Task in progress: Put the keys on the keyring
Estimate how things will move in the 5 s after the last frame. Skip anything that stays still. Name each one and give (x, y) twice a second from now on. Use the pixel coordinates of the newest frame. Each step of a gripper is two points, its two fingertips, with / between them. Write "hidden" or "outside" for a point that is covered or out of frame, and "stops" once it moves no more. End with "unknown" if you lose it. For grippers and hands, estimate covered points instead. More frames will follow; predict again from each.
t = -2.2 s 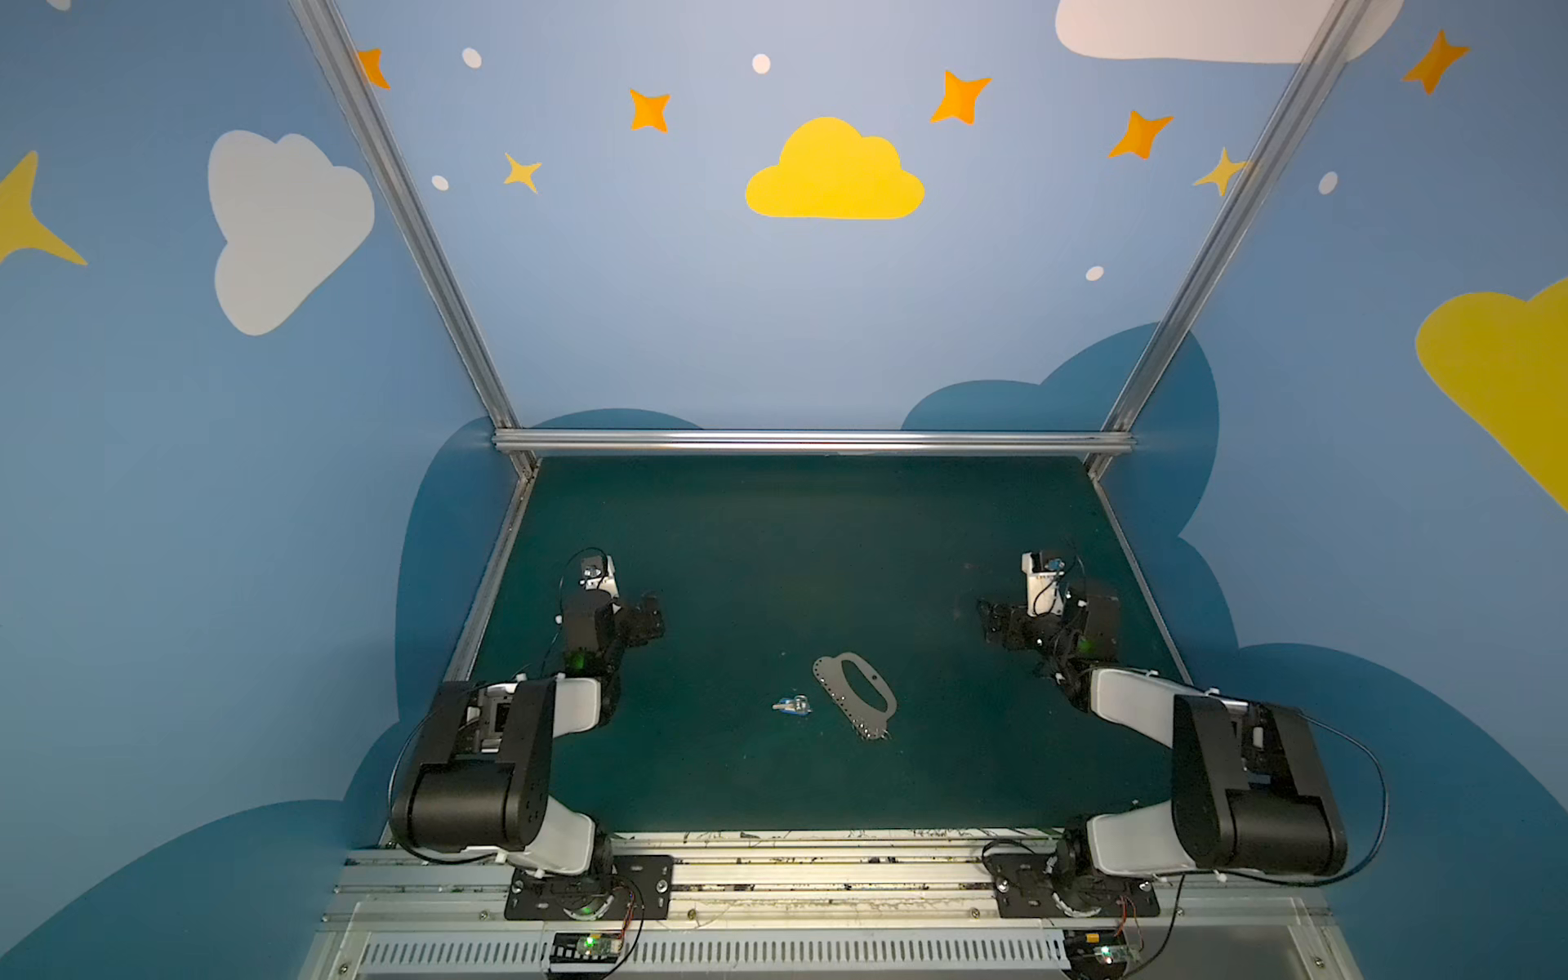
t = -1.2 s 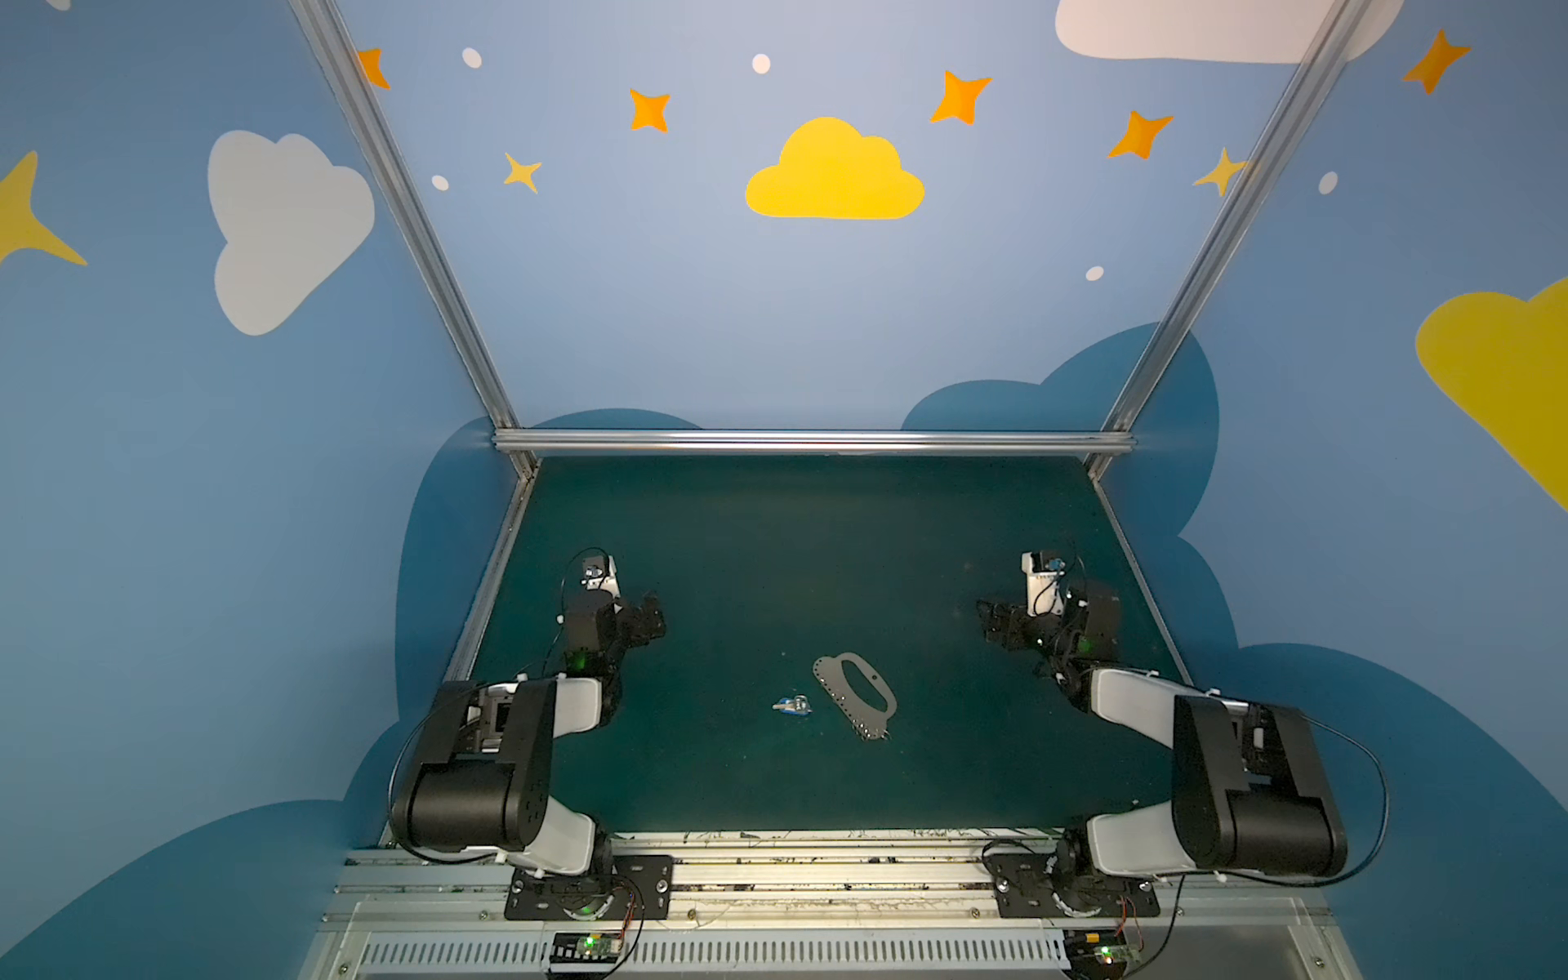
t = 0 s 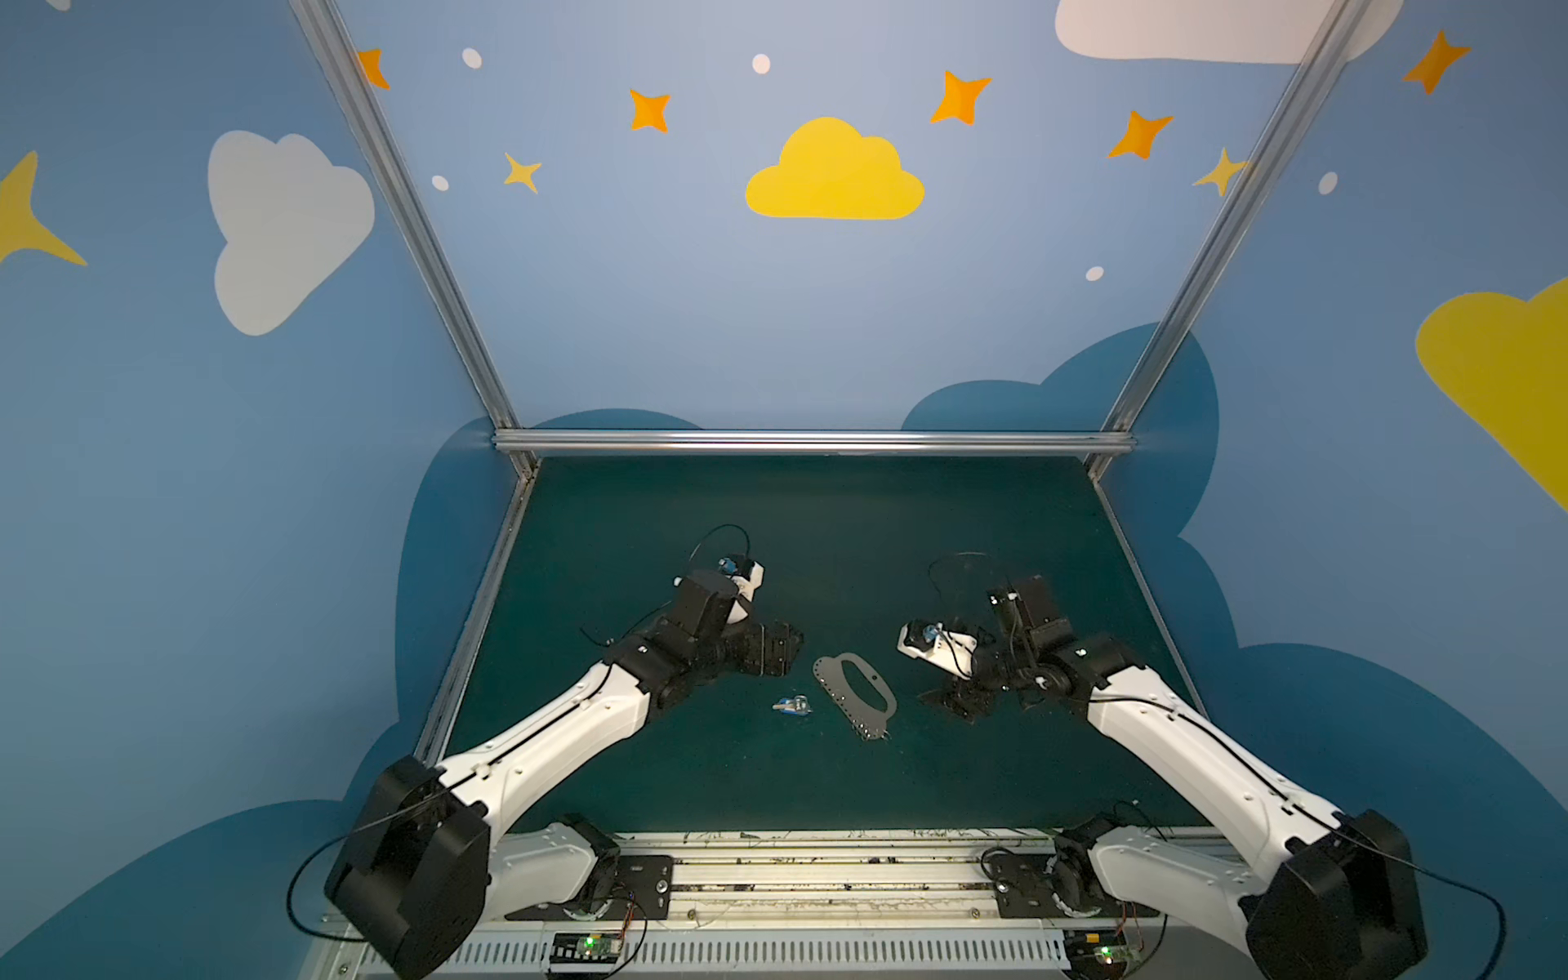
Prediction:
metal key holder plate with rings: (855, 693) (855, 693) (857, 693) (866, 693) (880, 692) (892, 691) hidden hidden hidden (879, 670) (879, 669)
left gripper: (794, 666)/(801, 635) (831, 675)/(839, 648) (857, 680)/(863, 654) (869, 666)/(875, 641) (868, 633)/(875, 607) (863, 609)/(870, 582) (841, 618)/(848, 591) (819, 627)/(826, 600) (794, 639)/(802, 612) (771, 657)/(779, 627) (767, 662)/(774, 631)
right gripper: (931, 701)/(926, 676) (940, 702)/(936, 681) (946, 709)/(943, 689) (939, 719)/(938, 699) (922, 740)/(923, 719) (903, 754)/(906, 732) (876, 739)/(878, 718) (848, 725)/(850, 704) (840, 711)/(842, 692) (884, 712)/(884, 693) (877, 717)/(877, 699)

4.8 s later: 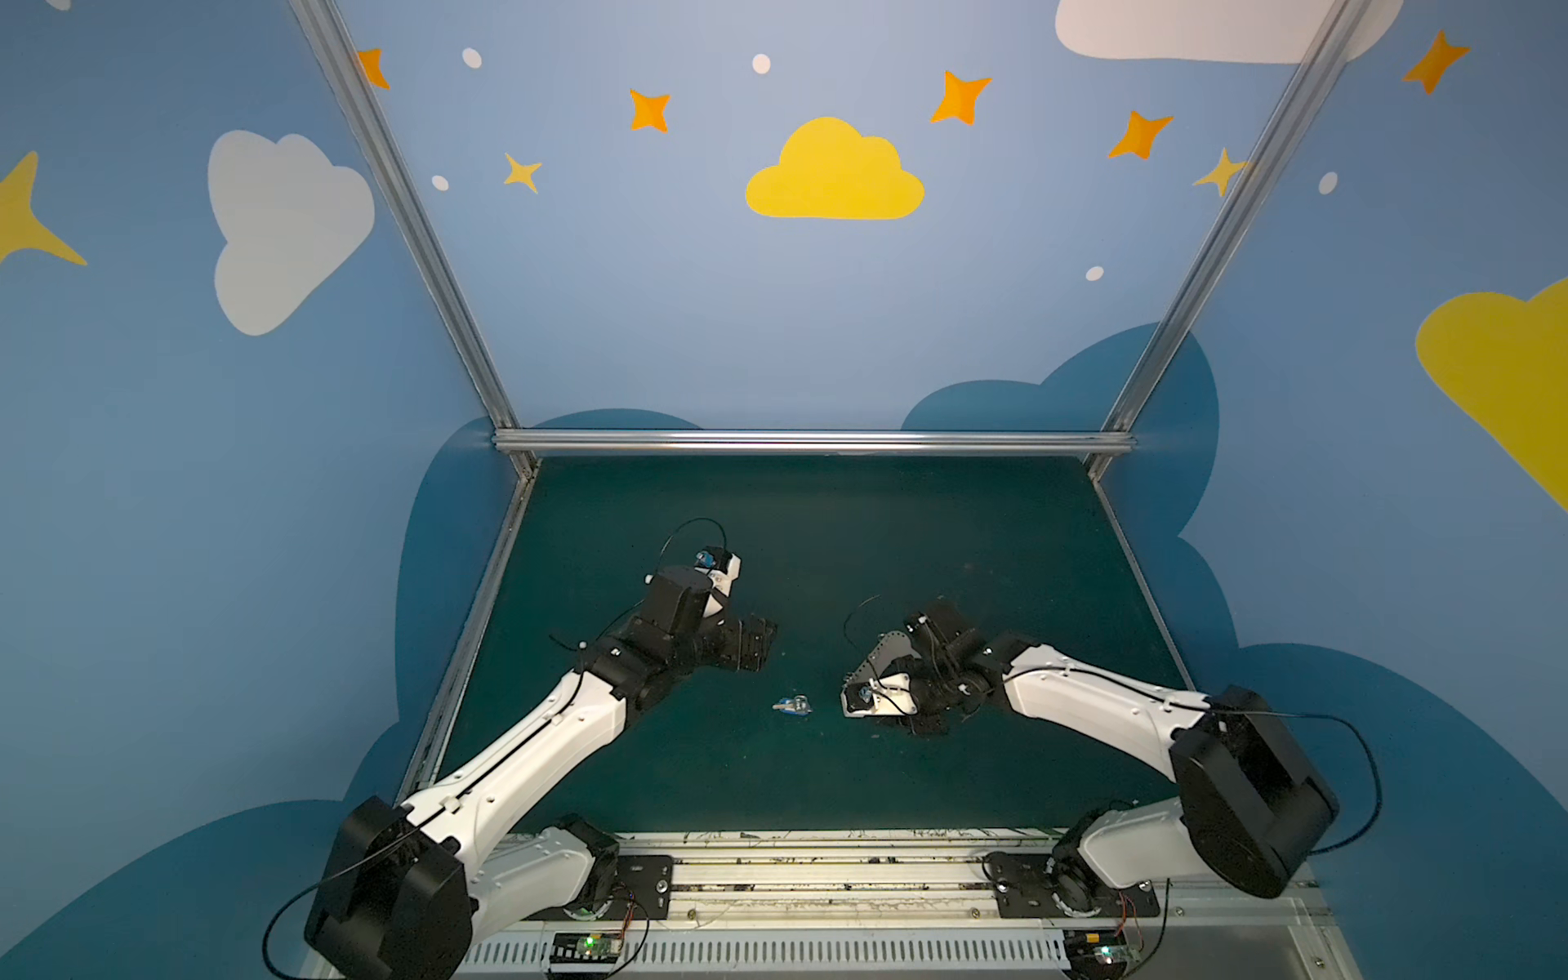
metal key holder plate with rings: (879, 669) (877, 669) (875, 669) (875, 669) (875, 669) (864, 668) (851, 666) stops
left gripper: (767, 661)/(774, 630) (767, 664)/(774, 632) (769, 664)/(776, 632) (769, 662)/(777, 630) (769, 661)/(777, 630) (774, 661)/(778, 636) (780, 661)/(780, 644) (785, 661)/(781, 653) (816, 661)/(811, 652) (833, 652)/(828, 642) (848, 652)/(845, 644)
right gripper: (882, 723)/(882, 703) (870, 708)/(870, 693) (855, 704)/(855, 693) (853, 701)/(853, 693) (853, 701)/(853, 695) (851, 685)/(851, 680) (848, 665)/(848, 661) (846, 646)/(846, 641) (848, 635)/(848, 630) (862, 637)/(862, 632) (860, 644)/(860, 639)

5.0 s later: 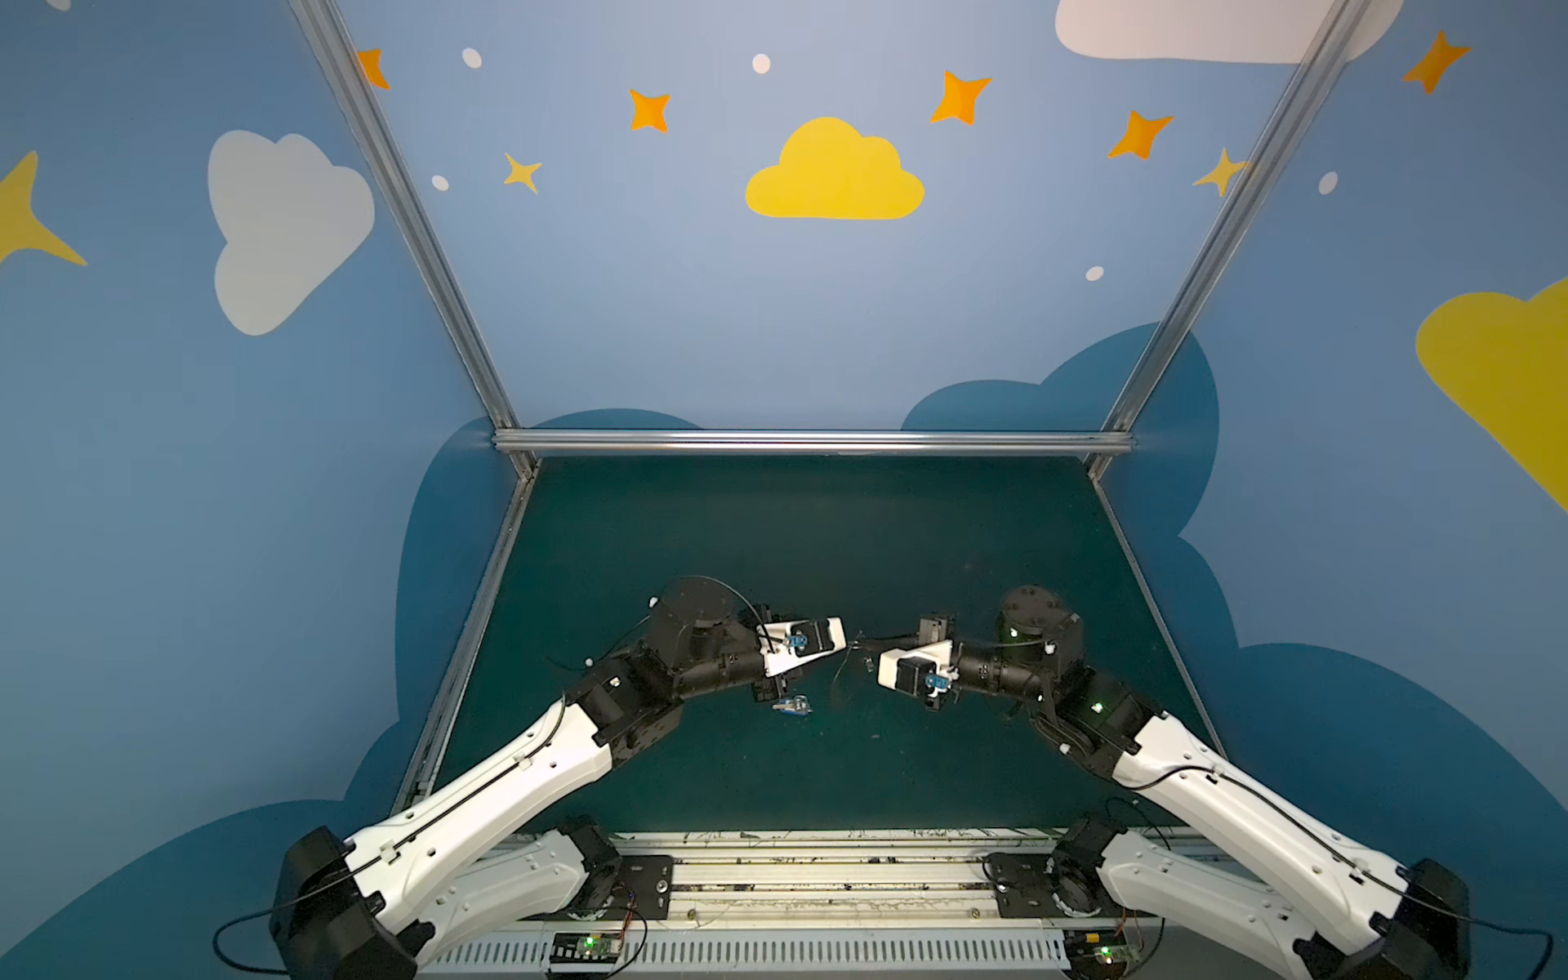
metal key holder plate with rings: (848, 669) (845, 669) (855, 665) (861, 663) (856, 668) (860, 673) (871, 669) (889, 671) (902, 681) stops
left gripper: (848, 652)/(845, 644) (855, 654)/(852, 647) (839, 653)/(835, 643) (829, 652)/(825, 640) (847, 652)/(844, 644) (848, 649)/(845, 640) (809, 656)/(797, 649) (787, 706)/(774, 691) (804, 718)/(796, 701) stops
right gripper: (860, 644)/(860, 639) (860, 649)/(860, 644) (861, 645)/(861, 640) (863, 642)/(863, 637) (865, 644)/(865, 639) (865, 644)/(865, 639) (876, 647)/(876, 642) (902, 649)/(902, 644) (916, 666)/(916, 661) stops

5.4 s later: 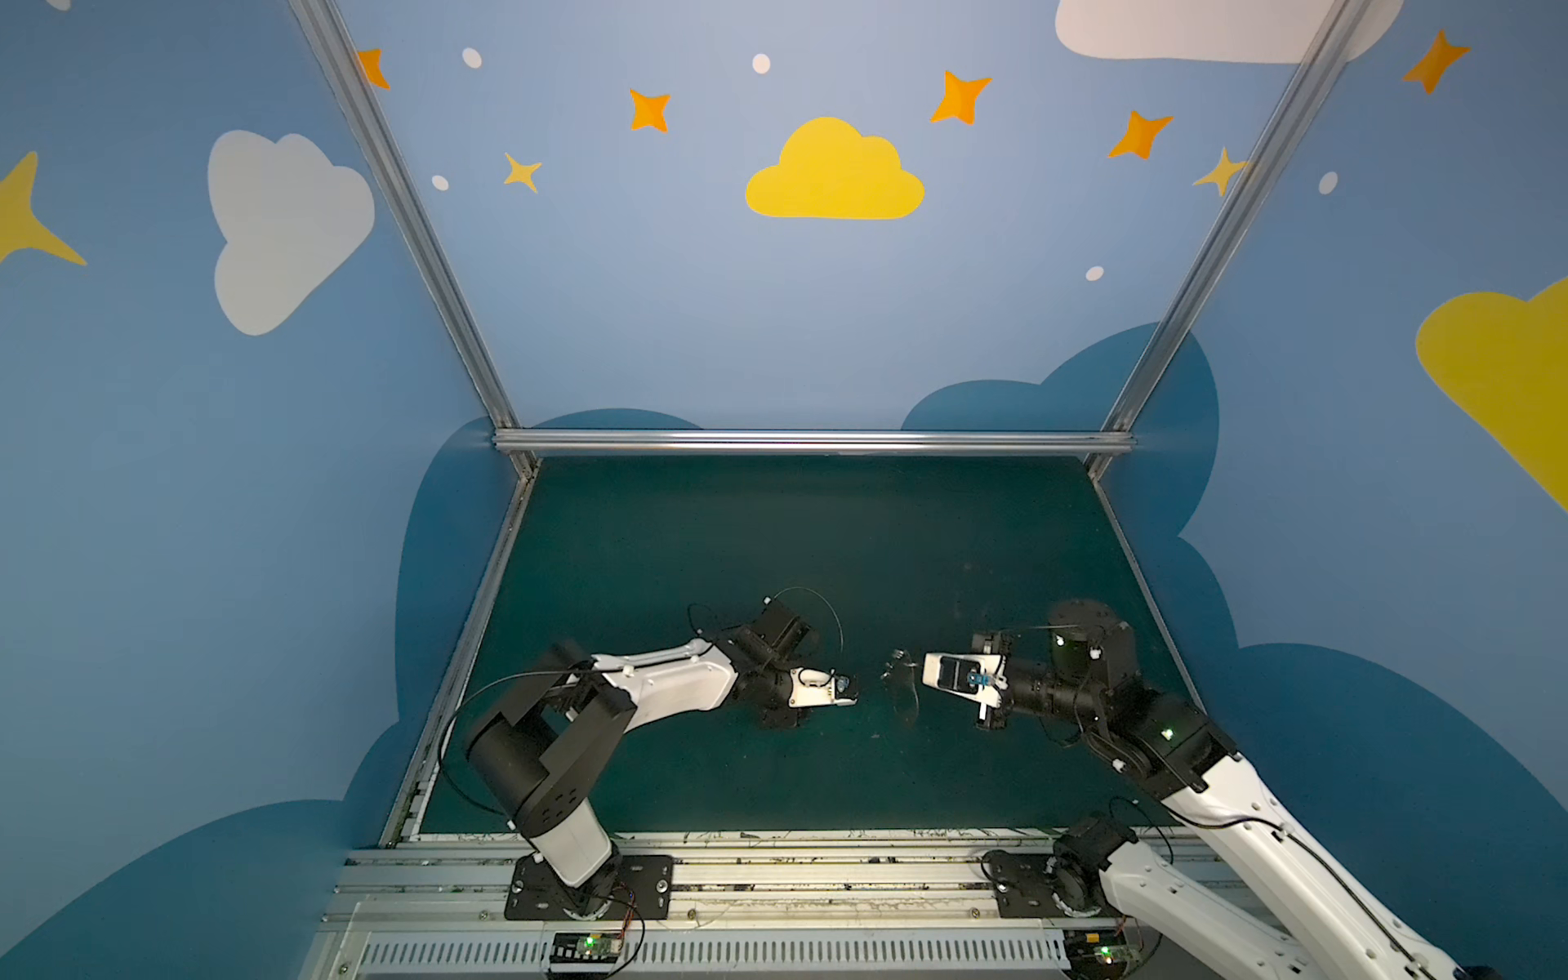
metal key holder plate with rings: (904, 686) (904, 693) (906, 696) (904, 691) (893, 693) (879, 696) (872, 696) stops
left gripper: (804, 713)/(801, 701) (804, 710)/(801, 703) (804, 708)/(801, 703) (806, 706)/(804, 701) (826, 658)/(824, 653) (848, 630)/(845, 625) (858, 637)/(855, 632) (865, 646)/(864, 641) stops
right gripper: (909, 666)/(909, 661) (906, 669)/(906, 664) (906, 669)/(906, 664) (906, 669)/(906, 664) (901, 671)/(901, 666) (887, 674)/(887, 669) (875, 669)/(875, 664) (881, 661)/(881, 656) stops

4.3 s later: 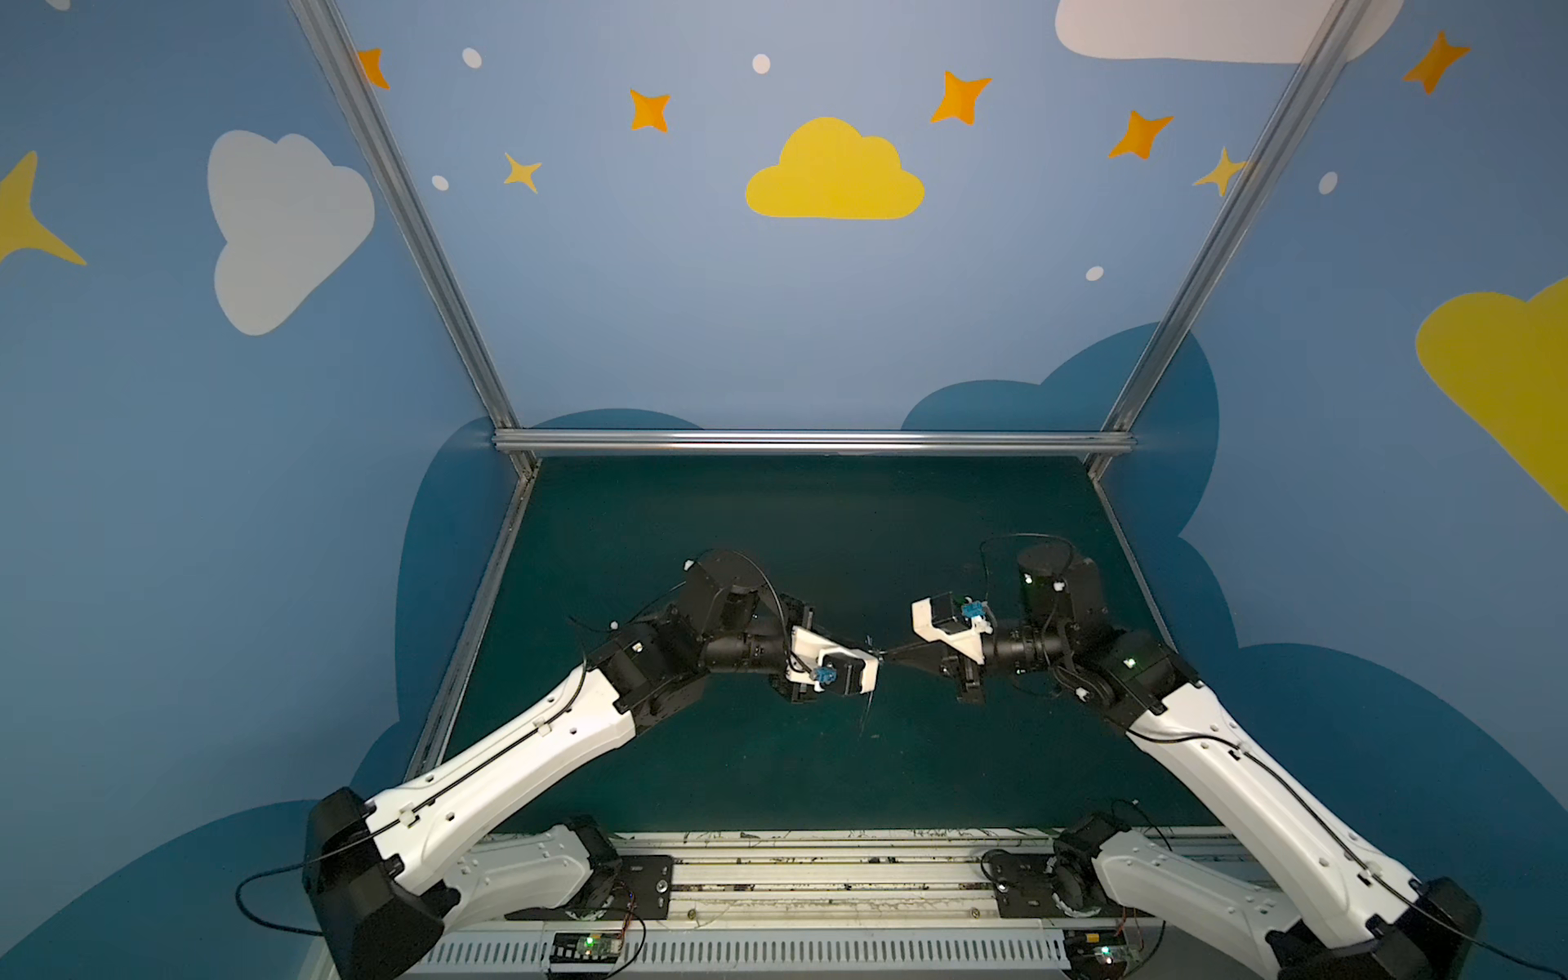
metal key holder plate with rings: (870, 686) (873, 684) (876, 683) (879, 681) (890, 679) (894, 674) (893, 661) (889, 649) (889, 656) (890, 665) (892, 670)
right gripper: (882, 654)/(882, 649) (883, 653)/(883, 648) (884, 651)/(884, 646) (885, 649)/(885, 644) (889, 642)/(889, 637) (888, 636)/(888, 630) (886, 624)/(886, 617) (885, 610)/(885, 605) (890, 617)/(890, 612) (893, 630)/(893, 625) (892, 638)/(892, 633)

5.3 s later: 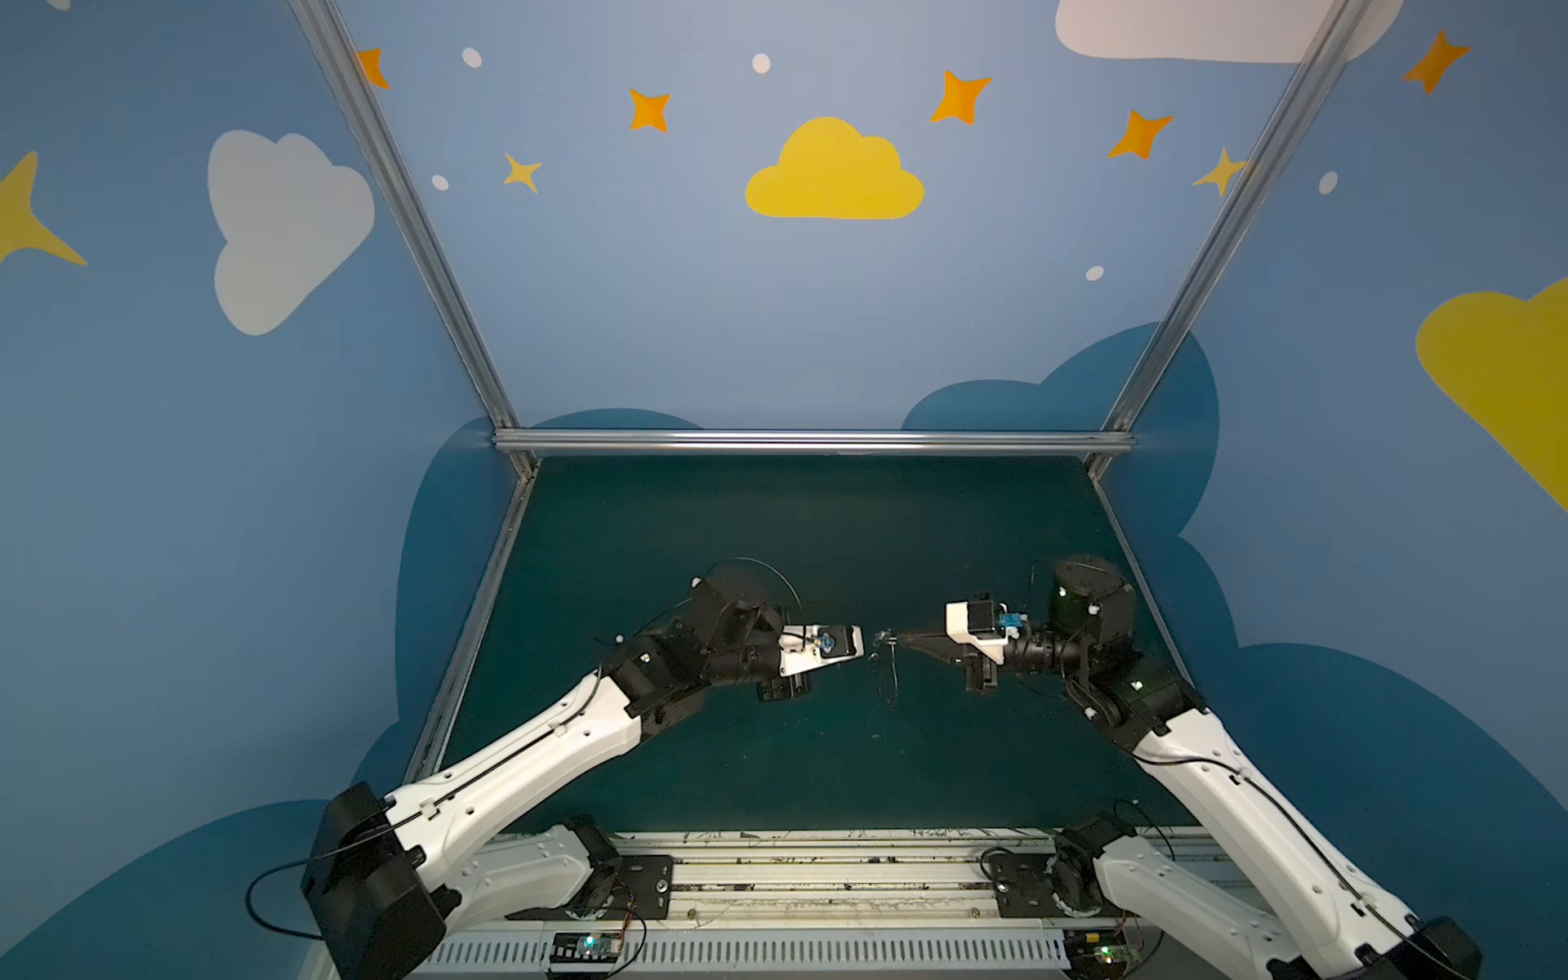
blue-headed key: (877, 649) (882, 669) (885, 681) stops
left gripper: (858, 657)/(855, 642) (806, 674)/(799, 659) (787, 703)/(779, 686) (805, 689)/(798, 674) (823, 675)/(816, 661) (842, 664)/(835, 652) (862, 666)/(856, 654) (882, 668)/(877, 656) (895, 669)/(890, 657) stops

